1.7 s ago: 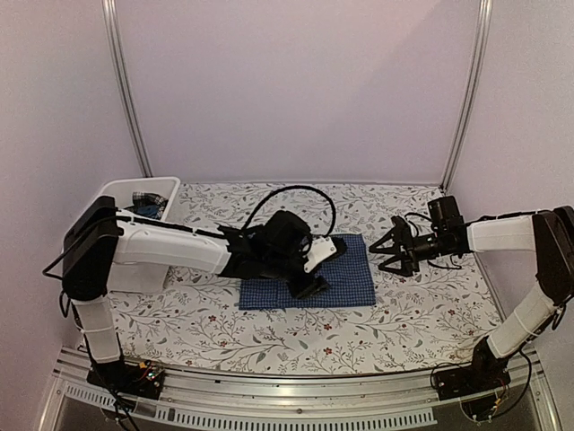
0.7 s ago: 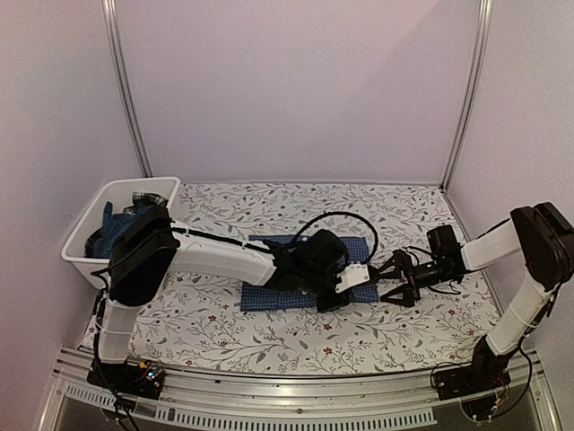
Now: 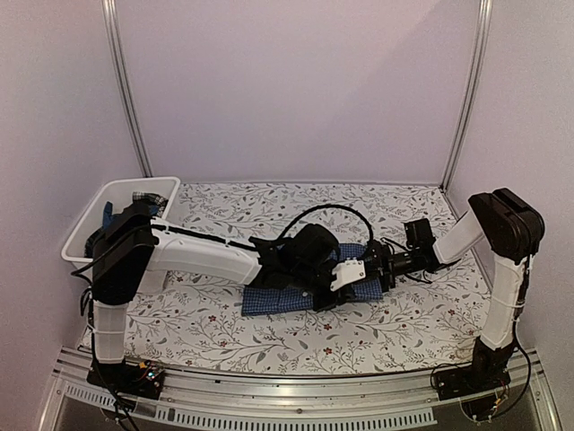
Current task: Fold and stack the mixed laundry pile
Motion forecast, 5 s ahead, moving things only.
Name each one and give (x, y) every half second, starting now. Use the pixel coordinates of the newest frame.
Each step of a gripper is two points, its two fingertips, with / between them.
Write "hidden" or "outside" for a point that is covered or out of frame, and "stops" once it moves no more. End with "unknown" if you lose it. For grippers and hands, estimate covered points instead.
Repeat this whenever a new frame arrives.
blue checked shirt: (312, 277) (306, 283) (301, 290) (321, 283) (380, 261) (405, 247) (416, 236) (370, 261) (357, 261) (356, 260) (345, 272)
robot's left gripper: (354, 297)/(354, 297) (351, 303)/(351, 303) (345, 304)/(345, 305) (307, 252)/(318, 277) (273, 248)/(291, 267) (241, 246)/(262, 264) (216, 255)/(237, 271) (203, 253)/(227, 268) (210, 236)/(238, 243) (311, 236)/(333, 244) (297, 275)/(314, 280)
robot's right gripper: (353, 266)/(357, 285) (341, 265)/(344, 279) (334, 276)/(335, 279) (355, 272)/(356, 273) (408, 242)/(409, 242) (483, 192)/(484, 192) (385, 227)/(386, 226) (323, 270)/(329, 264) (275, 239)/(296, 237) (367, 222)/(383, 229) (362, 268)/(376, 273)

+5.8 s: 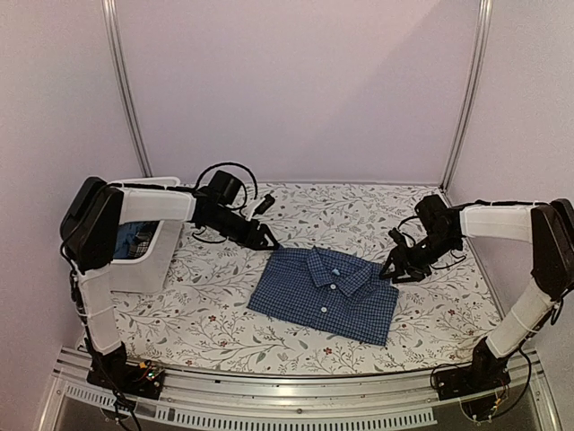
blue checked shirt: (326, 293) (326, 293) (326, 293) (325, 292) (324, 291) (324, 291) (324, 291) (323, 289) (321, 286) (329, 276) (346, 265)
robot's left gripper: (267, 245)/(277, 247) (269, 256)/(276, 258) (272, 262)/(276, 263) (268, 261)/(268, 261) (265, 259)/(269, 260) (262, 265)/(266, 266) (266, 258)/(268, 259) (263, 257)/(263, 257) (258, 262)/(258, 262) (248, 250)/(267, 252) (216, 183)/(245, 181)
robot's right gripper: (380, 277)/(392, 281) (384, 294)/(396, 297) (386, 296)/(389, 297) (387, 286)/(387, 287) (384, 281)/(384, 281) (384, 281)/(384, 281) (383, 283)/(384, 283) (381, 276)/(382, 276) (379, 279)/(379, 279) (370, 248)/(391, 249) (323, 255)/(350, 249)

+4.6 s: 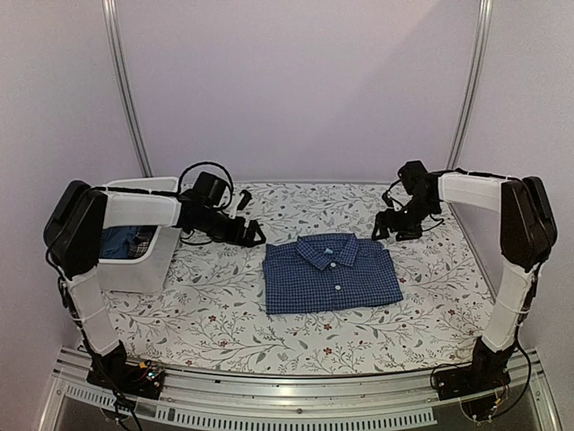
blue checked shirt: (331, 274) (352, 262) (381, 246) (408, 234) (422, 233) (422, 233) (414, 211) (412, 200) stops
plain blue T-shirt: (121, 233) (121, 233) (121, 233) (121, 233) (121, 233) (121, 233) (121, 233) (121, 233) (121, 233) (120, 219) (125, 183)
robot's left gripper: (240, 238)/(264, 241) (215, 184)/(244, 182) (210, 191)/(239, 188) (211, 185)/(240, 182) (212, 182)/(242, 180) (211, 183)/(240, 181) (206, 181)/(236, 179) (178, 169)/(207, 160) (100, 228)/(129, 214) (113, 246)/(117, 244) (110, 145)/(111, 145)
robot's right gripper: (371, 240)/(394, 240) (313, 275)/(340, 267) (318, 272)/(347, 266) (395, 239)/(419, 236) (406, 251)/(433, 255) (409, 264)/(437, 268) (406, 237)/(432, 237) (406, 223)/(431, 223) (421, 166)/(449, 168) (420, 162)/(448, 165) (411, 151)/(435, 159)

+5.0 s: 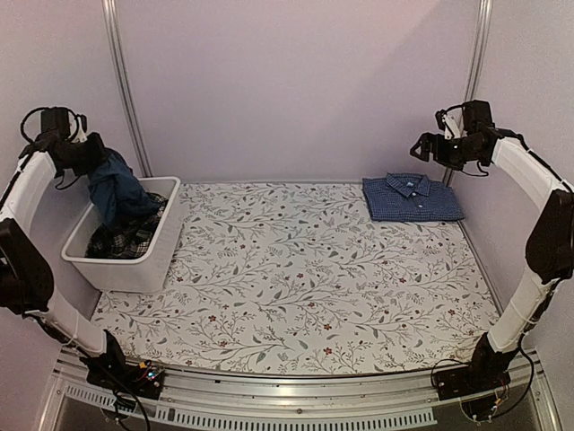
plain blue T-shirt: (117, 190) (233, 76) (309, 294) (312, 302) (312, 303) (345, 273) (346, 272) (346, 272) (341, 261) (341, 245) (350, 232)
robot's left gripper: (109, 155)/(110, 154) (217, 42)/(217, 42) (209, 185)/(231, 175) (257, 248)/(276, 267) (270, 287)/(285, 304) (278, 234)/(296, 240) (242, 244)/(261, 244) (241, 247)/(259, 247) (243, 251)/(261, 251) (284, 263)/(301, 274) (313, 275)/(325, 283)
robot's right gripper: (411, 152)/(436, 160) (402, 151)/(423, 160) (399, 164)/(416, 173) (350, 241)/(366, 245) (341, 280)/(357, 283) (366, 238)/(384, 240) (316, 311)/(328, 296) (324, 331)/(337, 319) (315, 276)/(316, 276) (349, 182)/(349, 182) (371, 140)/(372, 140)

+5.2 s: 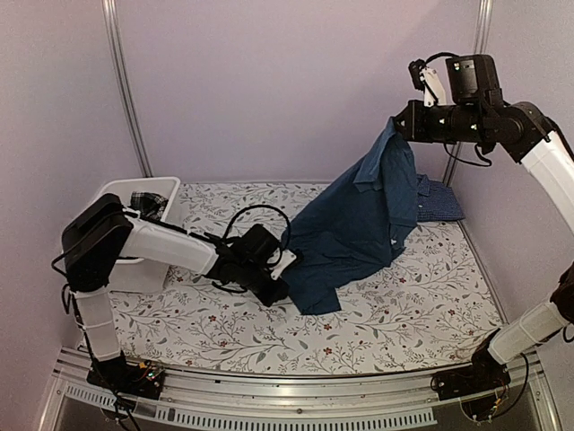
plain blue T-shirt: (354, 226) (356, 234) (358, 242) (345, 257) (322, 275) stops
robot's left gripper: (286, 295)/(286, 295) (260, 264)/(275, 278) (329, 269)/(341, 286) (258, 285)/(259, 286) (245, 270)/(259, 284) (250, 313)/(261, 328) (238, 334)/(251, 350) (242, 320)/(242, 320) (241, 300)/(241, 300) (243, 320)/(243, 320) (243, 318)/(243, 318)
robot's right gripper: (393, 123)/(393, 124) (399, 144)/(400, 144) (406, 136)/(406, 136) (433, 170)/(433, 170) (413, 214)/(413, 214) (402, 224)/(402, 224) (399, 228)/(399, 228) (401, 239)/(401, 239) (398, 245)/(404, 247) (408, 244)/(420, 251) (392, 267)/(403, 273)

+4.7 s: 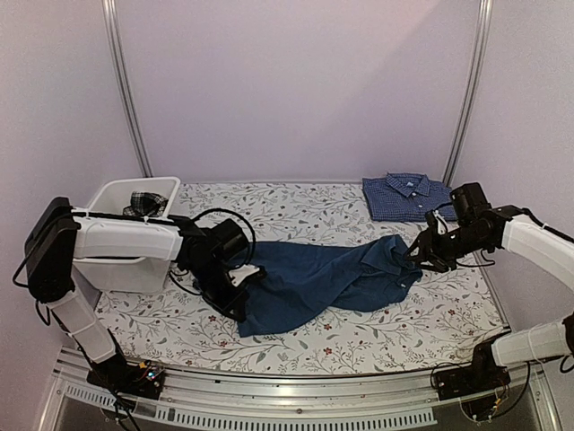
plain blue T-shirt: (318, 278) (318, 278) (319, 278) (319, 277) (319, 277) (320, 274) (333, 255) (341, 206) (337, 267) (334, 273) (343, 237)
robot's left gripper: (243, 320)/(243, 320) (243, 317)/(243, 317) (244, 317)/(244, 317) (244, 312)/(245, 313) (245, 324)/(254, 336) (246, 338)/(255, 352) (262, 278)/(262, 278) (240, 149)/(240, 149) (231, 255)/(231, 255) (231, 266)/(231, 266) (234, 200)/(234, 200)
robot's right gripper: (403, 257)/(415, 265) (390, 271)/(401, 277) (389, 268)/(400, 272) (391, 263)/(392, 263) (393, 257)/(394, 257) (396, 256)/(397, 256) (402, 209)/(403, 209) (425, 129)/(426, 129) (410, 299)/(410, 299) (392, 323)/(394, 325) (392, 198)/(392, 198)

